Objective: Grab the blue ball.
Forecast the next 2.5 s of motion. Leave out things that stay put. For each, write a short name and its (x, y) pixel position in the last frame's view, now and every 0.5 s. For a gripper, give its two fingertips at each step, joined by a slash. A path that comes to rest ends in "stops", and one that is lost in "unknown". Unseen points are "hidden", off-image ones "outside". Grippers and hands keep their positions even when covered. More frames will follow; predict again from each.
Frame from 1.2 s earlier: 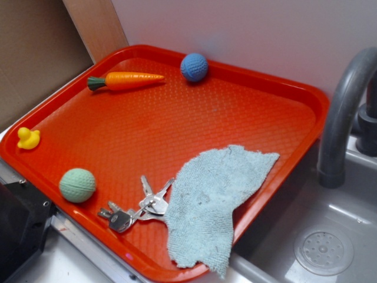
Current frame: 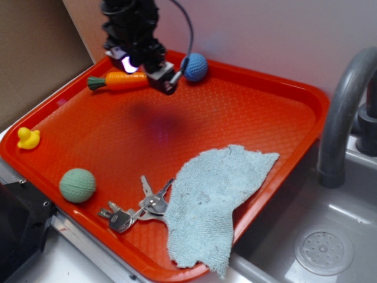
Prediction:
blue ball: (194, 67) (189, 68) (184, 70) (168, 66) hidden hidden
robot's right gripper: (126, 65)/(156, 79) (160, 58)/(189, 67) (179, 61)/(203, 69) (160, 60)/(180, 65) (62, 28)/(87, 35) outside

